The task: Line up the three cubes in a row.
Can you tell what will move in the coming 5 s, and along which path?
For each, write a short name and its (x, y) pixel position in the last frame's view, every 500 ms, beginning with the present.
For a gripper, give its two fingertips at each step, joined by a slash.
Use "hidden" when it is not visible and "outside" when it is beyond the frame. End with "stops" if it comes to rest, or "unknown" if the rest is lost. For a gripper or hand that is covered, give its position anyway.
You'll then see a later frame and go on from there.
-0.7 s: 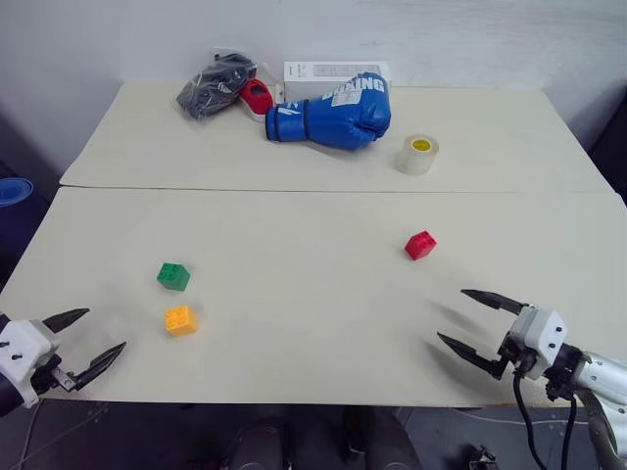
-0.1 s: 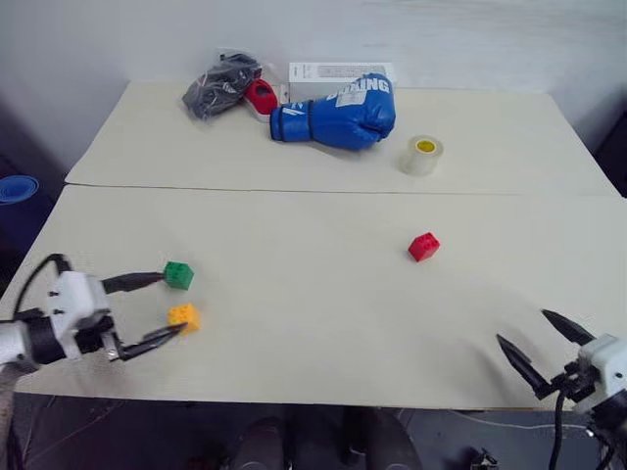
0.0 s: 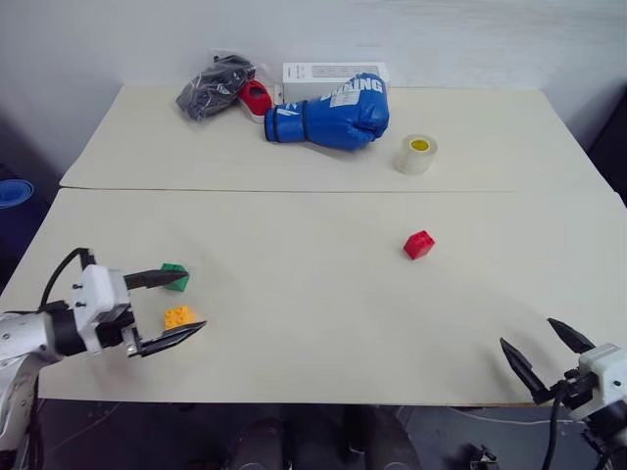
red toy brick: (419, 245) (412, 247) (405, 250) (395, 273) (381, 302) (380, 301) (380, 300) (379, 299) (382, 300) stops
green toy brick: (173, 277) (173, 277) (173, 277) (173, 277) (174, 277) (175, 275) (178, 274) (175, 274) (188, 241) (234, 243) (290, 281)
left gripper: (189, 274)/(207, 321) (205, 268)/(223, 315) (220, 262)/(238, 309) (229, 262)/(247, 309) (210, 273)/(228, 317) (113, 304)/(146, 330) (57, 307)/(100, 320) (147, 265)/(173, 275) (204, 230)/(215, 247) (253, 233)/(257, 256) (307, 273)/(306, 295)
right gripper: (548, 318)/(500, 338) (488, 287)/(456, 308) (429, 256)/(411, 278) (386, 260)/(382, 283) (375, 287)/(377, 313) (401, 272)/(394, 311) (421, 262)/(408, 313) (418, 273)/(407, 326) (435, 273)/(424, 328) (443, 273)/(432, 330) (441, 280)/(426, 338)

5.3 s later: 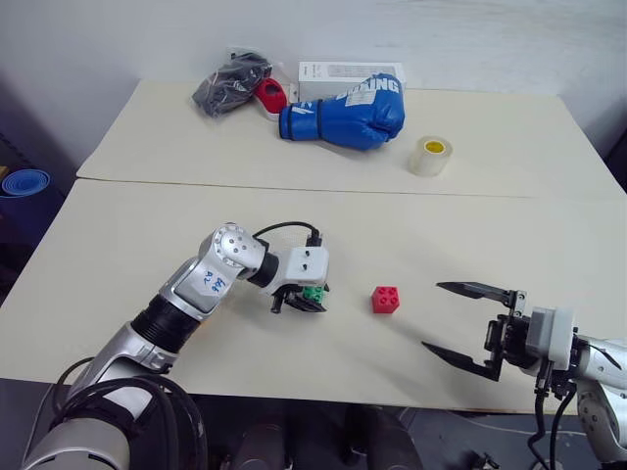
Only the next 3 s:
yellow toy brick: (192, 315) (185, 315) (178, 320) (178, 320) (192, 315) (217, 298) (236, 286)
left gripper: (329, 289)/(326, 310) (305, 241)/(305, 282) (116, 271)/(138, 306) (161, 297)/(173, 330) (195, 302)/(198, 327) (221, 283)/(220, 312) (233, 260)/(229, 299)
right gripper: (436, 284)/(421, 342) (427, 280)/(413, 335) (378, 285)/(369, 349) (376, 283)/(369, 344) (383, 281)/(375, 341) (392, 280)/(383, 339) (400, 278)/(390, 336)

